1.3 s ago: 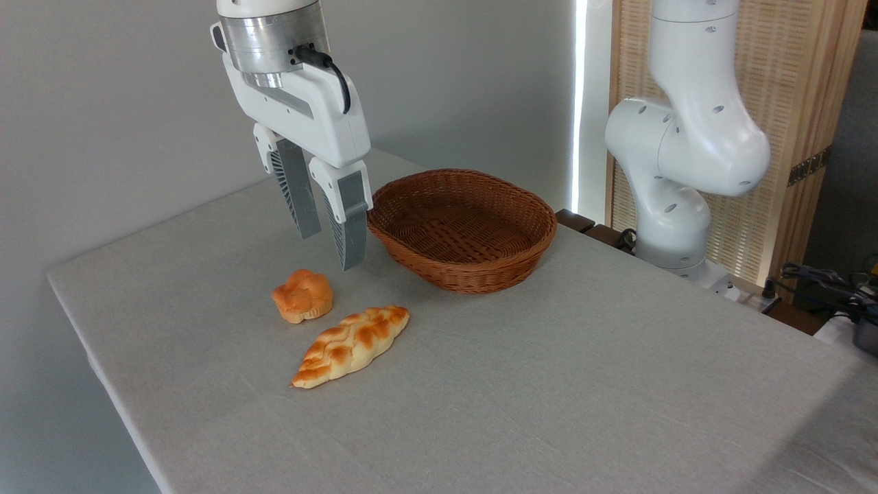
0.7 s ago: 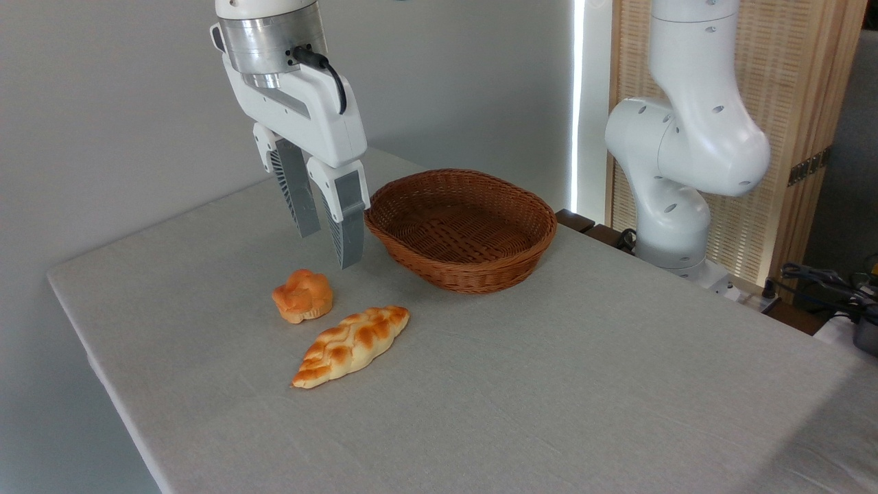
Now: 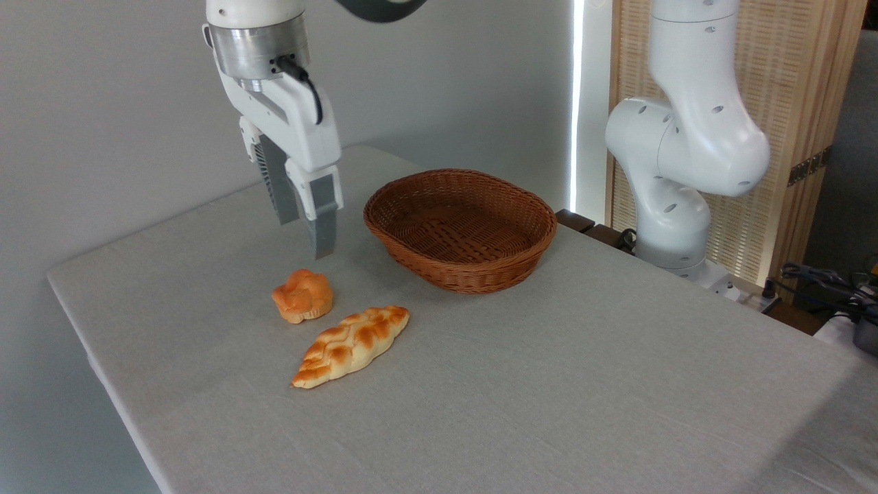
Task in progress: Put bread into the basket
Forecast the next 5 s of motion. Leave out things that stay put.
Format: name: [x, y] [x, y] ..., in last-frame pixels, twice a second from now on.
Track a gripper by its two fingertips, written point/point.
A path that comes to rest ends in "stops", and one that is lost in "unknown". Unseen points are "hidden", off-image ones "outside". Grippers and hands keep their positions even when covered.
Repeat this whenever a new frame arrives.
small round orange bread roll: [303, 296] [303, 296] [303, 297] [303, 298] [303, 298] [303, 298] [296, 295] [317, 234] [391, 179] [431, 191] [428, 201]
white robot gripper with gray fingers: [324, 257]/[288, 222] [302, 276]/[277, 240] [299, 298]/[283, 263] [304, 311]/[293, 278] [305, 312]/[296, 284] [303, 309]/[298, 292] [295, 301]/[292, 288] [316, 234]/[313, 224] [389, 179]/[385, 172] [430, 195]/[425, 186] [425, 205]/[420, 196]

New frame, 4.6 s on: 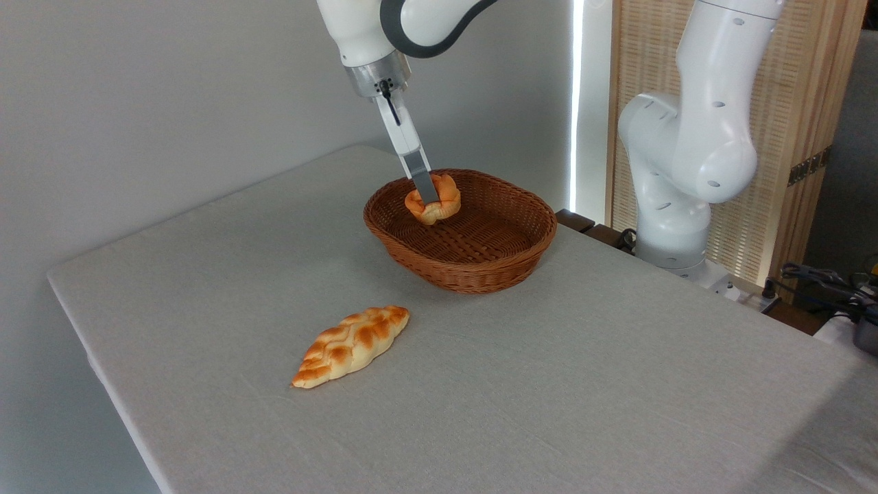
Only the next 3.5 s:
white robot gripper with gray fingers: [431, 203]/[425, 193] [424, 206]/[418, 196] [424, 220]/[414, 198] [384, 214]/[361, 185] [348, 225]/[315, 192] [332, 248]/[294, 217] [336, 252]/[295, 224] [339, 256]/[296, 231]

